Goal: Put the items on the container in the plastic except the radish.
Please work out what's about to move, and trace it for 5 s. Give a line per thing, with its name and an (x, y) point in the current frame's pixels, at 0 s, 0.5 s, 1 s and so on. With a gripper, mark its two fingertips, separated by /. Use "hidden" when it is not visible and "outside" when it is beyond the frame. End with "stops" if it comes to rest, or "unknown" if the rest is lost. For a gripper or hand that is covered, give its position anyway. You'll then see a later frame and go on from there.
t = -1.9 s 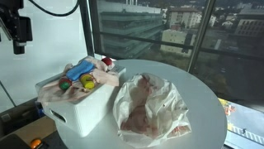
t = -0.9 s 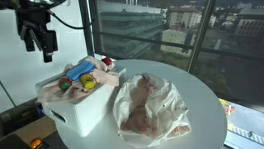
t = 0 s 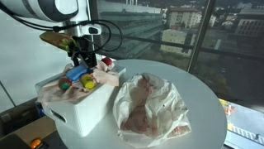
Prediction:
blue sponge: (80, 70) (79, 70) (72, 68) (69, 55) (80, 62) (93, 71) (108, 81) (123, 91) (134, 98) (135, 111) (133, 111)
toy strawberry: (65, 84) (65, 84) (64, 84) (64, 84) (64, 84) (64, 84) (64, 84) (64, 84) (64, 84) (64, 84) (59, 83)
gripper: (91, 73)/(78, 66) (91, 74)/(81, 69) (83, 72)/(79, 70) (83, 61)/(81, 60) (94, 55)/(92, 54) (114, 86)/(113, 83) (129, 95)/(128, 93) (136, 101)/(135, 99) (147, 102)/(146, 100) (144, 106)/(141, 102) (121, 96)/(114, 90)

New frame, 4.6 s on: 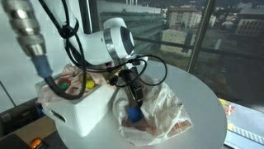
yellow tub: (87, 81) (80, 80) (80, 80) (80, 80) (80, 81) (81, 81) (82, 81) (83, 81) (90, 80) (112, 85) (130, 95)
toy strawberry: (64, 84) (58, 83) stops
white container: (80, 99) (75, 98) stops
gripper: (141, 105)/(136, 100) (117, 94)/(109, 89) (99, 74)/(91, 71) (82, 67)/(74, 59) (74, 79)/(66, 69) (85, 83)/(75, 74) (89, 84)/(79, 75) (87, 85)/(81, 79) (97, 83)/(92, 76) (120, 89)/(115, 81) (137, 98)/(131, 91)

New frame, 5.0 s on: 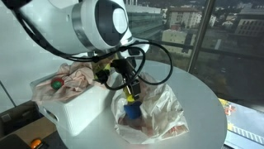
yellow tub: (130, 95) (136, 107) hidden hidden hidden hidden hidden hidden hidden hidden hidden
toy strawberry: (57, 83) (57, 83) (57, 83) (57, 83) (57, 83) (57, 83) (57, 83) (58, 82) (71, 74) (91, 81) (113, 94)
gripper: (137, 98)/(131, 91) (139, 100)/(133, 90) (120, 95)/(112, 85) (101, 69)/(91, 66) (77, 64)/(65, 57) (56, 77)/(41, 71) (62, 83)/(46, 79) (62, 86)/(53, 84) (72, 74)/(65, 72) (95, 88)/(90, 82) (124, 100)/(119, 94)

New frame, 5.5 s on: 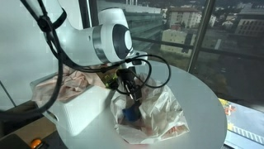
pink cloth: (73, 80) (73, 80) (73, 80) (73, 80) (72, 80) (72, 80) (74, 67) (77, 54) (91, 54) (105, 56) (126, 67)
gripper: (137, 103)/(130, 96) (112, 100)/(103, 91) (88, 71)/(78, 67) (91, 58)/(79, 53) (93, 77)/(81, 70) (87, 76)/(81, 73) (80, 62)/(78, 61) (82, 31)/(81, 29) outside (101, 19)/(101, 18) (130, 39)/(129, 38)

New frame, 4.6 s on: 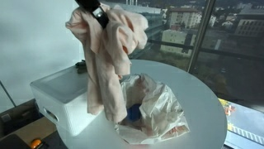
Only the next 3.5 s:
pink cloth: (108, 56) (131, 69) (130, 83) (127, 96) (126, 105) (132, 111) (134, 114) (135, 116)
gripper: (109, 25)/(109, 24) (132, 43)/(131, 42) (138, 68)/(138, 67) (126, 78)/(126, 76) (126, 92)/(126, 90) (138, 98)/(138, 96) (144, 107)/(144, 105) (146, 115)/(144, 108)

